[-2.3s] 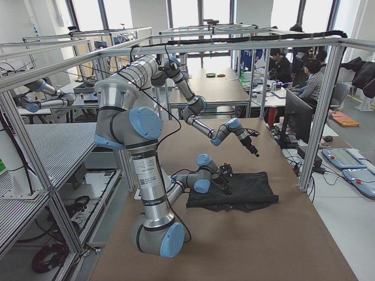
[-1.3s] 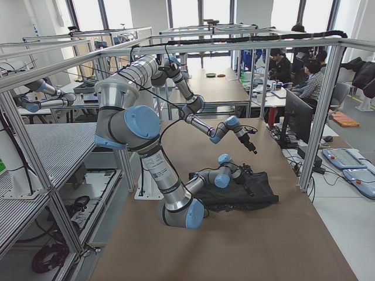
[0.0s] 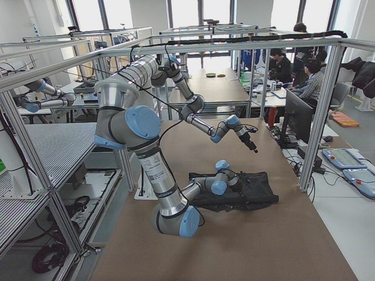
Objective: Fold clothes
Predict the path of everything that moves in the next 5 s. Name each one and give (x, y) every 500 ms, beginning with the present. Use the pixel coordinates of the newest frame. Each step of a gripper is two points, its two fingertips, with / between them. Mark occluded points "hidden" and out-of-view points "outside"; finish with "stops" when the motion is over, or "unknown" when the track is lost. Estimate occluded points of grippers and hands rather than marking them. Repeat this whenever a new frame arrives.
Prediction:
left gripper: (247, 204)/(248, 203) (245, 204)/(246, 203) (244, 205)/(245, 204) (243, 203)/(244, 202) (242, 201)/(243, 200) (242, 200)/(243, 199) (242, 201)/(244, 199) (245, 205)/(246, 204) (248, 212)/(249, 211) (251, 219)/(253, 218) (254, 218)/(256, 217)

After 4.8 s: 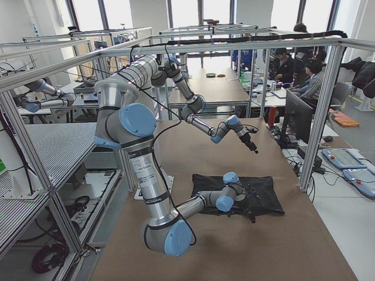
left gripper: (253, 223)/(255, 222) (255, 214)/(257, 212) (257, 208)/(258, 207) (259, 212)/(261, 211) (259, 213)/(260, 212) (259, 214)/(260, 212) (258, 217)/(259, 216) (256, 222)/(258, 221) (249, 220)/(251, 219) (235, 206)/(237, 205) (225, 203)/(227, 201)

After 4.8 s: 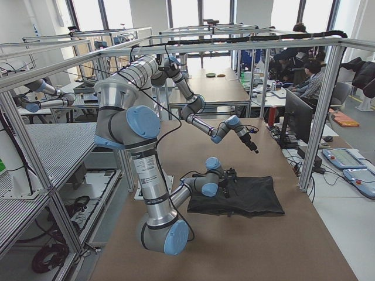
left gripper: (227, 198)/(229, 197) (223, 207)/(225, 206) (218, 209)/(219, 208) (212, 210)/(213, 209) (206, 211)/(207, 209) (201, 211)/(203, 210) (197, 211)/(200, 210) (193, 211)/(197, 210) (192, 211)/(194, 211) (192, 209)/(193, 208) (193, 205)/(194, 204)

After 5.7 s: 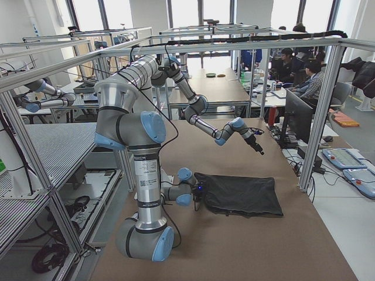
black T-shirt: (238, 195) (238, 194) (238, 194) (238, 194) (238, 194) (238, 194) (238, 194) (238, 194) (237, 194) (229, 193) (222, 192)
left gripper: (195, 200)/(196, 199) (195, 197)/(196, 197) (195, 196)/(196, 196) (195, 196)/(196, 195) (195, 196)/(196, 195) (195, 196)/(196, 195) (195, 196)/(196, 195) (195, 196)/(196, 195) (194, 195)/(195, 194) (191, 191)/(192, 190) (188, 187)/(189, 186)
right gripper: (262, 155)/(264, 154) (250, 156)/(256, 157) (230, 159)/(236, 159) (214, 163)/(220, 162) (208, 167)/(214, 166) (202, 171)/(207, 170) (198, 174)/(202, 173) (197, 173)/(200, 172) (196, 169)/(197, 169) (192, 163)/(194, 162) (188, 156)/(190, 156)

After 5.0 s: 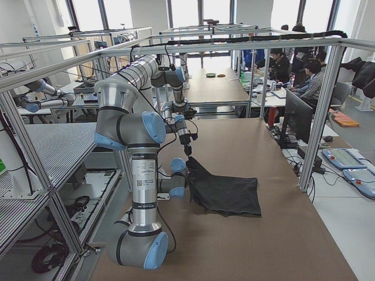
black T-shirt: (221, 192) (226, 192) (230, 193) (231, 193) (233, 194) stops
left gripper: (188, 187)/(189, 186) (200, 186)/(201, 185) (211, 185)/(212, 185) (216, 189)/(218, 188) (222, 192)/(223, 191) (226, 196)/(230, 194) (226, 195)/(232, 192) (224, 191)/(230, 189) (229, 192)/(234, 189) (244, 200)/(248, 198) (259, 208)/(262, 206)
right gripper: (188, 156)/(190, 156) (203, 155)/(205, 155) (217, 155)/(219, 154) (224, 158)/(225, 158) (230, 162)/(232, 161) (234, 165)/(238, 164) (237, 162)/(244, 160) (243, 153)/(250, 152) (247, 147)/(254, 146) (248, 146)/(255, 145) (249, 144)/(256, 144)

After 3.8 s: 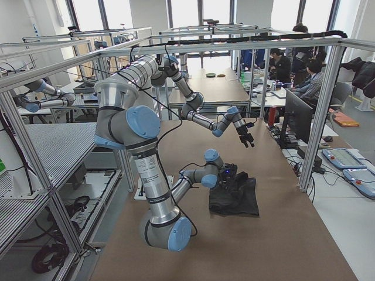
left gripper: (223, 189)/(229, 186) (238, 197)/(243, 194) (253, 205)/(257, 203) (268, 212)/(271, 211) (263, 210)/(266, 208) (256, 206)/(260, 204) (250, 204)/(254, 202) (248, 205)/(251, 203) (247, 205)/(250, 204) (248, 204)/(250, 203) (249, 203)/(252, 201)

